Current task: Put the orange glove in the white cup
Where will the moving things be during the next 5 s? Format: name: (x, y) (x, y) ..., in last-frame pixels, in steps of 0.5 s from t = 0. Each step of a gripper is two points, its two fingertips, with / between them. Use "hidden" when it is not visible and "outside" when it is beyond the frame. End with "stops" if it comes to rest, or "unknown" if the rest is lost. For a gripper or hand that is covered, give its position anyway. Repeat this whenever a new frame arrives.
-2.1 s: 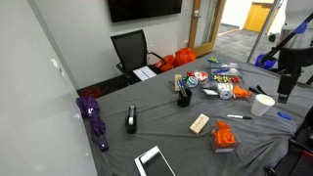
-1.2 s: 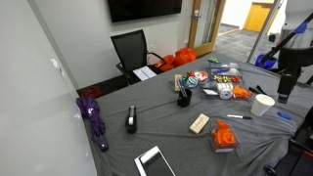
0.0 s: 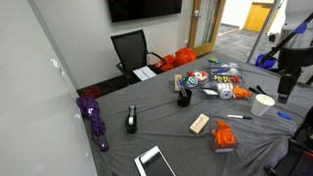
gripper: (287, 88)/(282, 100) (285, 88)/(280, 100) (268, 98)/(261, 108) (249, 108)/(240, 115) (242, 114)/(233, 120) (239, 119)/(230, 125) (233, 124)/(226, 128) (231, 125)/(227, 127) (231, 125)/(227, 127) (232, 124)/(227, 128) (234, 124)/(224, 131)

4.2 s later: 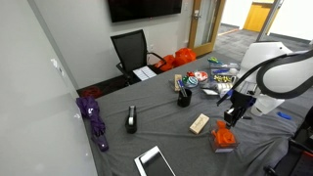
orange glove: (224, 135) (224, 135) (224, 135) (224, 135) (224, 136) (224, 137) (224, 135) (224, 133) (224, 123) (223, 104) (222, 97)
gripper: (231, 125)/(227, 127) (234, 124)/(226, 129) (232, 126)/(223, 132) (229, 129)/(220, 135) (229, 131)/(221, 137) (226, 134)/(222, 137) (224, 136)/(224, 136) (224, 129)/(223, 129) (227, 109)/(227, 109) (225, 88)/(225, 88) (223, 72)/(223, 72)

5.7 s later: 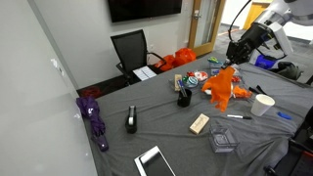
orange glove: (220, 87) (232, 82) (244, 78) (256, 77) (261, 78) (264, 78) (267, 76) (270, 74) (269, 78) (274, 82) (275, 84)
gripper: (224, 69)/(224, 69) (229, 63)/(229, 63) (248, 59)/(248, 59) (261, 60)/(261, 60) (266, 61)/(266, 61) (270, 61)/(270, 61) (270, 60)/(270, 60) (275, 57)/(275, 57) (274, 63)/(274, 63) (278, 67)/(278, 67) (279, 70)/(279, 70)

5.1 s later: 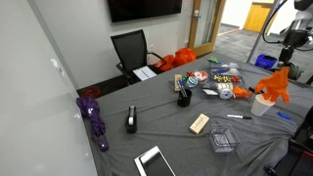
orange glove: (275, 85) (272, 88) (273, 89) (270, 90) (267, 90) (267, 91) (267, 93) (266, 95) (266, 97) stops
gripper: (279, 70)/(279, 70) (275, 73)/(275, 73) (280, 75)/(280, 75) (274, 75)/(274, 75) (269, 76)/(269, 76) (270, 76)/(270, 76) (273, 81)/(273, 81) (276, 87)/(276, 87) (275, 94)/(275, 94) (271, 97)/(271, 97) (268, 100)/(268, 100)

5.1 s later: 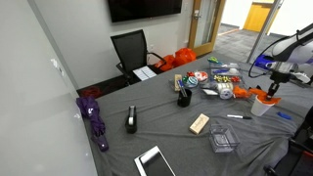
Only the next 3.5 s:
orange glove: (265, 98) (264, 98) (265, 98) (266, 99) (267, 99) (267, 101) (268, 103) (268, 105)
white cup: (262, 105) (263, 105) (263, 106) (265, 106) (266, 107) (266, 108) stops

